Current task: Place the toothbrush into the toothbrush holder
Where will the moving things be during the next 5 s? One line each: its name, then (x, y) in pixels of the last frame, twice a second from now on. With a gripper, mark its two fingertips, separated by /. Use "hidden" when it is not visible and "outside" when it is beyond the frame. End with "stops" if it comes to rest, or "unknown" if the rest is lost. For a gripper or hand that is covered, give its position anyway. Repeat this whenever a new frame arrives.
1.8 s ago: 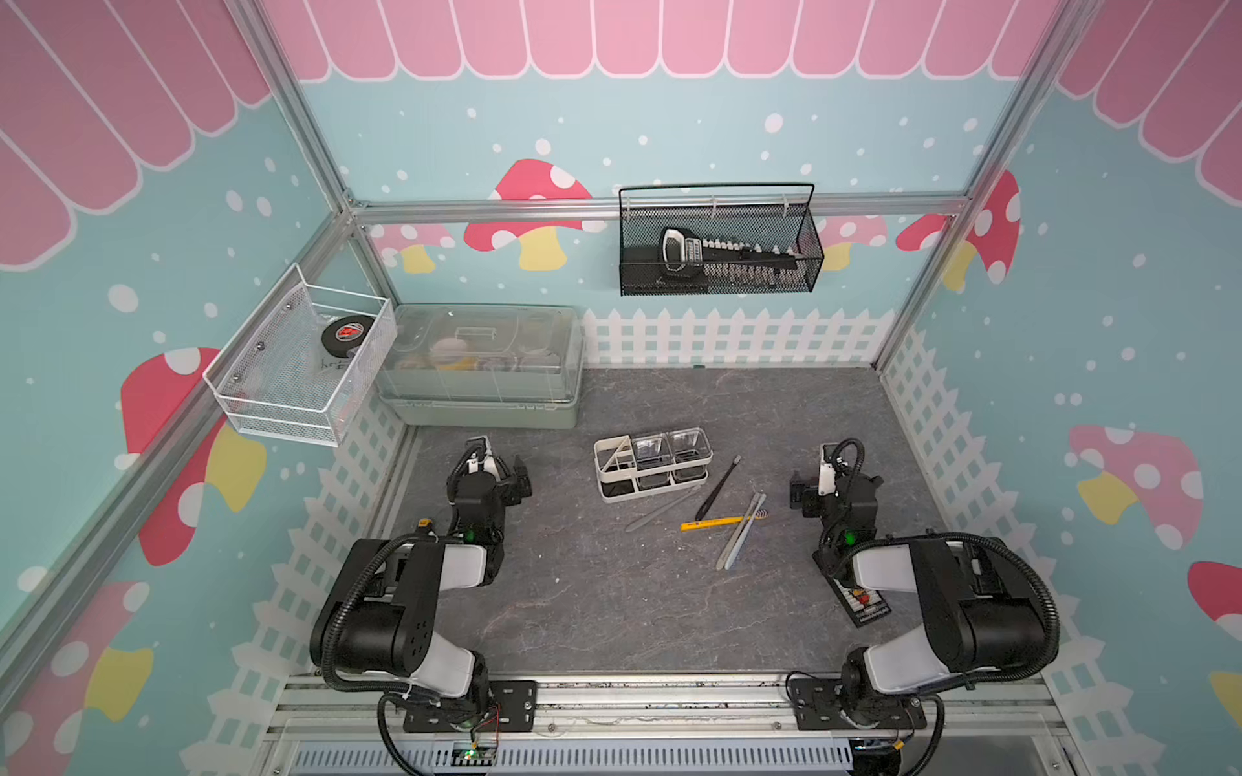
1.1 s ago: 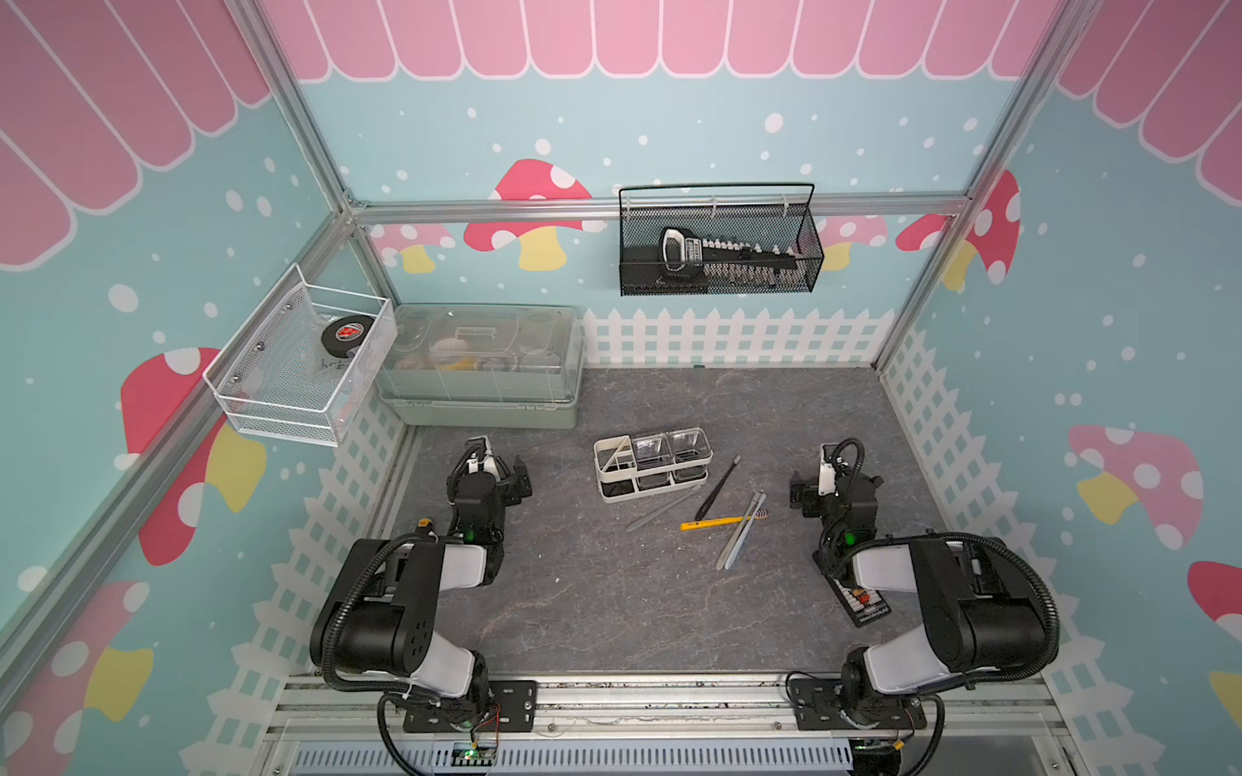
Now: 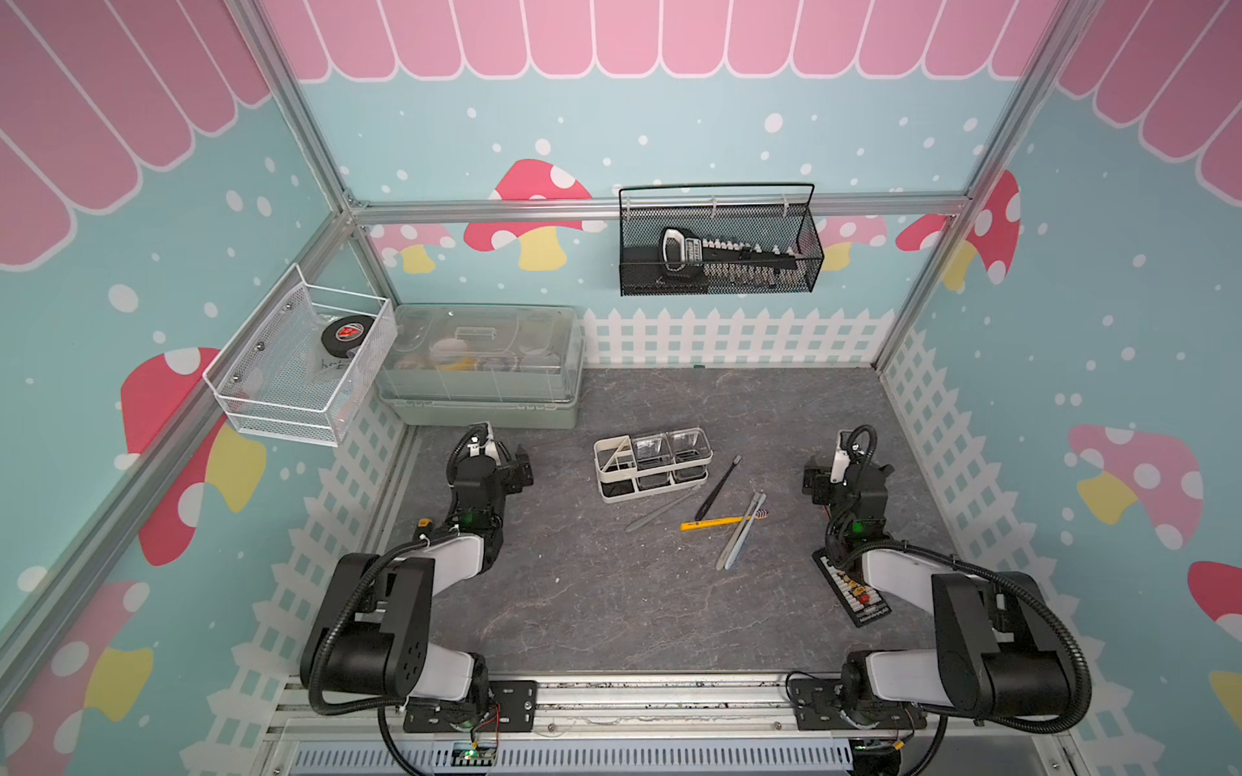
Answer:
robot's left gripper: (473, 454)/(520, 448) (525, 442)/(577, 448) (568, 452)/(616, 467) (587, 467)/(635, 482) (590, 471)/(637, 484) (596, 474)/(642, 489) (597, 474)/(643, 490) (600, 476)/(645, 493) (616, 482)/(657, 502) (624, 482)/(667, 501) (631, 486)/(672, 504)
robot's right gripper: (814, 458)/(861, 462) (812, 453)/(859, 464) (788, 485)/(825, 498) (745, 519)/(772, 525) (744, 526)/(764, 531) (743, 520)/(761, 524) (748, 521)/(751, 522) (748, 522)/(749, 522) (755, 502)/(756, 502) (752, 505)/(754, 505) (739, 514)/(740, 514)

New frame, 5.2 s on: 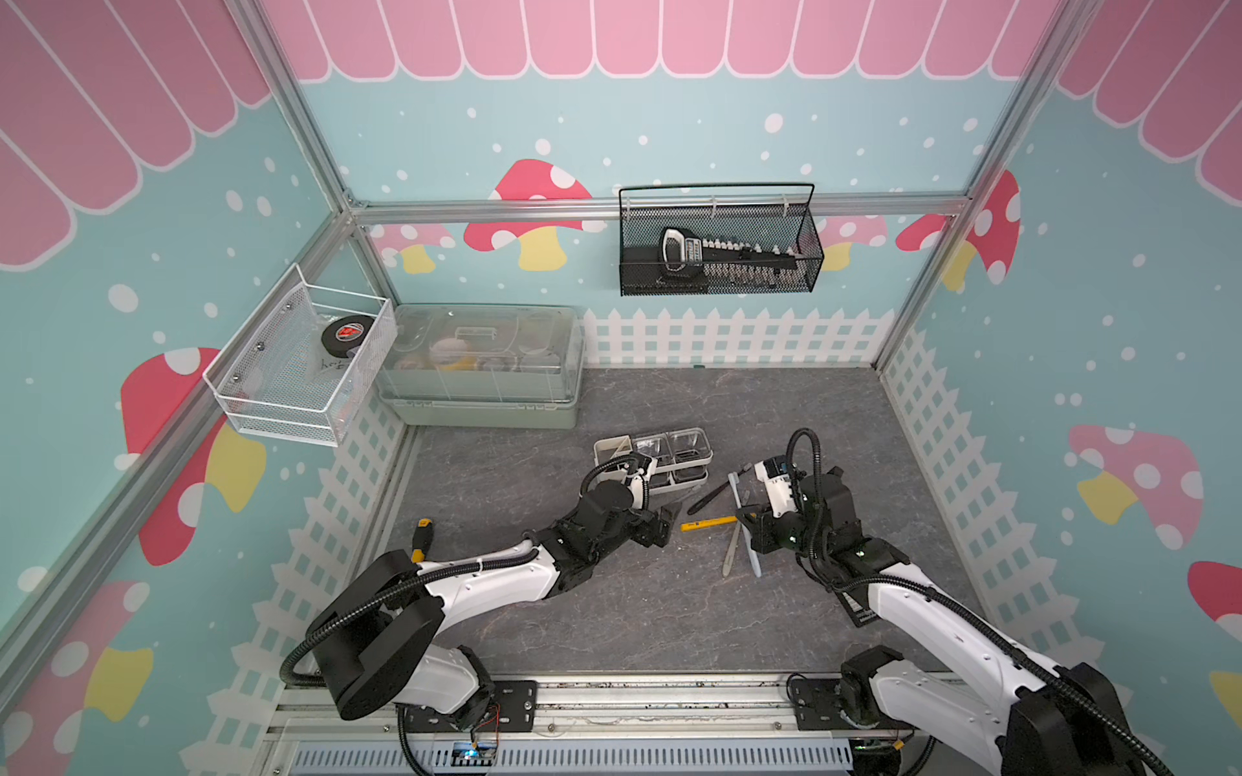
light blue toothbrush: (745, 526) (745, 526) (746, 526) (748, 528) (749, 528) (748, 526) (747, 524) (741, 518) (730, 514) (693, 456) (631, 409)
robot's left gripper: (640, 487)/(679, 506) (662, 477)/(700, 491) (686, 473)/(720, 483) (711, 480)/(744, 489) (728, 486)/(748, 492) (747, 494)/(748, 494) (749, 494)/(750, 494) (741, 489)/(742, 489) (732, 484)/(733, 484) (696, 441)/(697, 441) (624, 390)/(625, 391)
robot's right gripper: (737, 513)/(738, 512) (737, 514)/(738, 513) (737, 513)/(738, 512) (739, 516)/(741, 515) (741, 514)/(742, 513) (741, 514)/(743, 514) (743, 516)/(748, 514) (736, 518)/(761, 508) (747, 520)/(775, 512) (756, 516)/(787, 510) (753, 515)/(785, 508)

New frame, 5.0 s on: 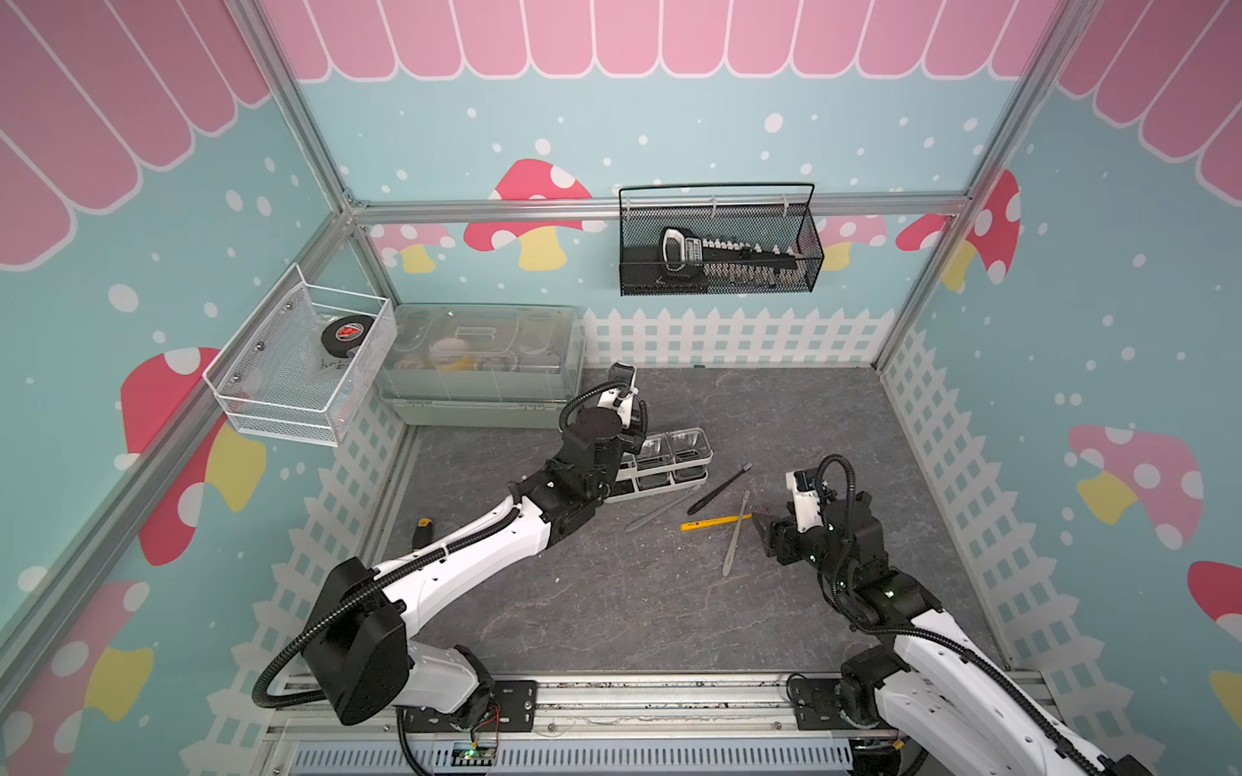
light blue toothbrush: (631, 409) (615, 404) (619, 407) (621, 413) (621, 424) (623, 433) stops
robot's left gripper: (624, 390)/(625, 391) (607, 385)/(609, 385) (608, 394)/(609, 394) (610, 400)/(611, 400) (613, 417)/(614, 417) (617, 418)/(618, 418) (617, 420)/(618, 421) (610, 420)/(621, 422) (609, 425)/(632, 429) (604, 413)/(632, 416) (600, 424)/(629, 427)

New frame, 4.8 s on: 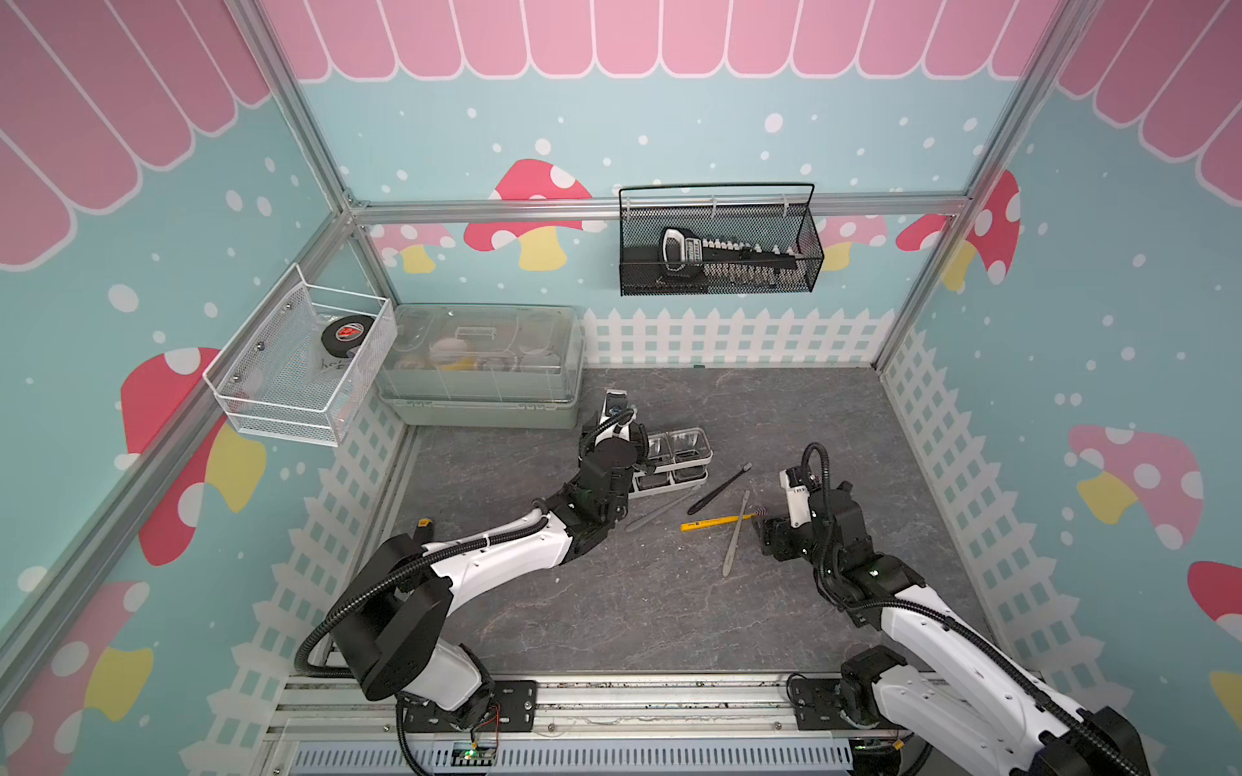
robot's left gripper: (600, 414)/(629, 416) (601, 448)/(630, 453) (627, 475)/(654, 486) (628, 477)/(656, 489) (629, 479)/(656, 490) (629, 480)/(656, 491) (630, 479)/(657, 491) (631, 479)/(658, 491) (638, 480)/(664, 493) (678, 501)/(701, 520) (696, 506)/(718, 524)
robot's right gripper: (753, 519)/(790, 512) (750, 521)/(786, 519) (743, 521)/(776, 520) (736, 515)/(762, 515) (729, 512)/(752, 512) (730, 510)/(747, 510) (733, 506)/(738, 506) (730, 506)/(732, 506) (738, 507)/(739, 507) (744, 490)/(745, 490) (739, 489)/(740, 489)

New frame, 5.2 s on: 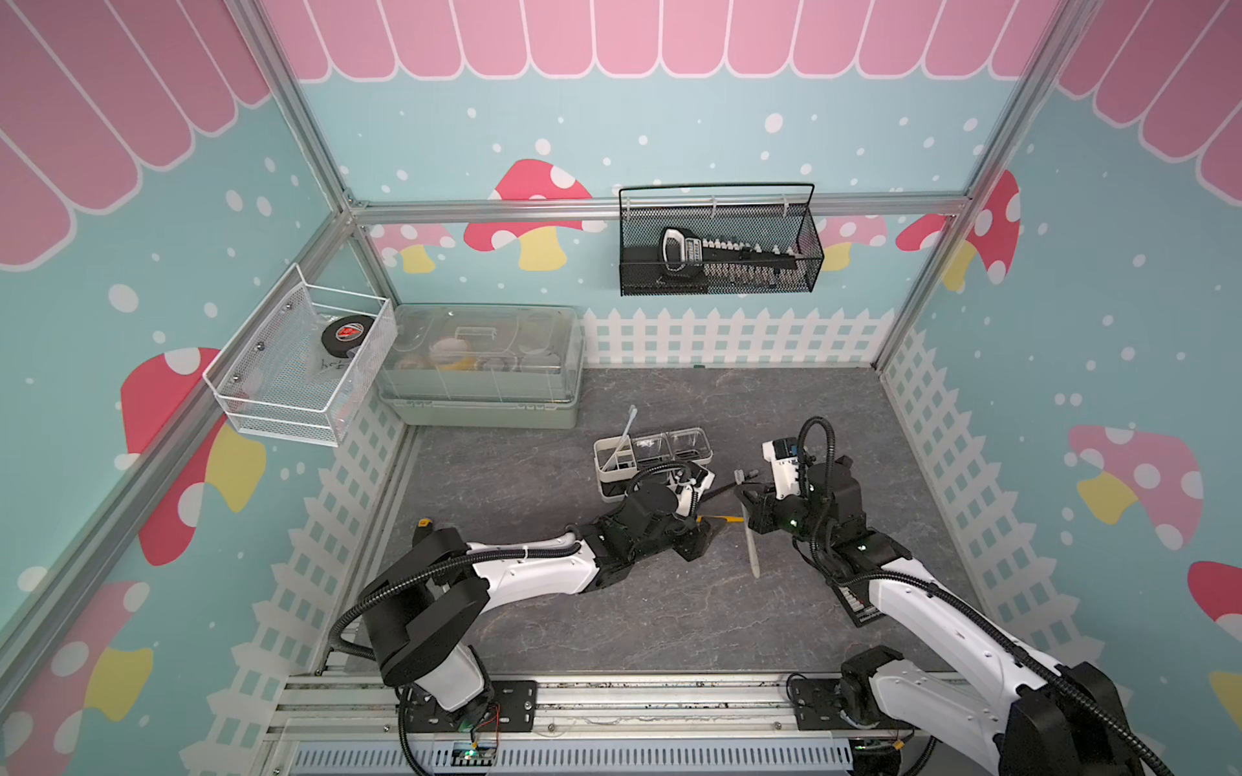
grey-beige toothbrush: (749, 526) (747, 528) (747, 526) (747, 526) (742, 518) (739, 516) (739, 511) (734, 505) (729, 500) (714, 489) (678, 466)
robot's left gripper: (703, 506)/(725, 523) (724, 504)/(746, 521) (734, 505)/(749, 516) (743, 508)/(751, 514) (745, 508)/(747, 509) (744, 505)/(745, 506) (742, 501)/(743, 501) (740, 498)/(741, 498) (735, 492)/(736, 493) (713, 473)/(714, 474) (675, 445)/(676, 446)
robot's right gripper: (736, 489)/(737, 489) (734, 491)/(735, 491) (735, 490)/(736, 489) (737, 489)/(738, 488) (739, 487)/(740, 486) (741, 486)/(743, 486) (744, 493)/(750, 492) (743, 497)/(762, 493) (748, 498)/(768, 495) stops

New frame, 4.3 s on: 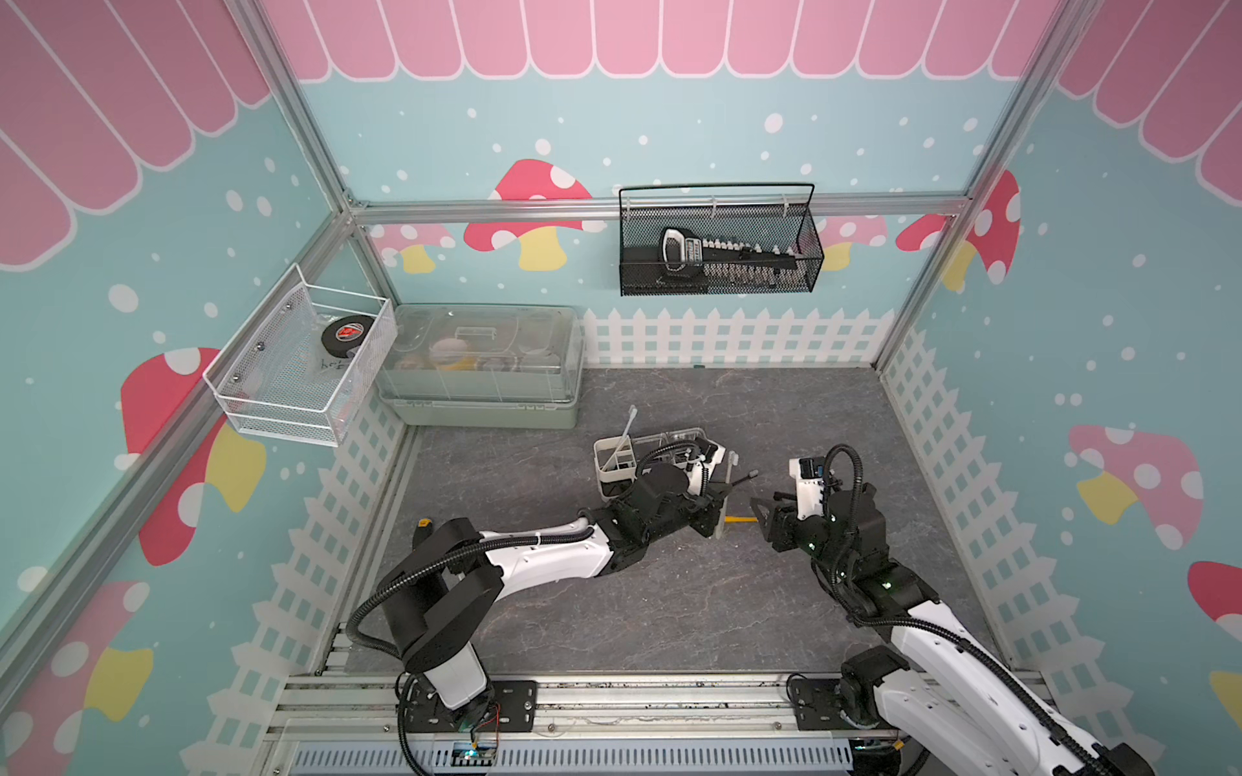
grey-beige toothbrush: (726, 497) (690, 474) (655, 451) (619, 429) (613, 415) (613, 412) (611, 420) (608, 430) (607, 436) stops
robot's left gripper: (728, 486)/(728, 487) (691, 454)/(692, 455) (643, 424)/(644, 424) (619, 413)/(620, 414) (615, 401)/(616, 401) (614, 405)/(615, 405) (609, 414)/(610, 414) (604, 424)/(605, 425) (604, 428)/(605, 428) (606, 431)/(607, 431) (606, 438)/(607, 439)

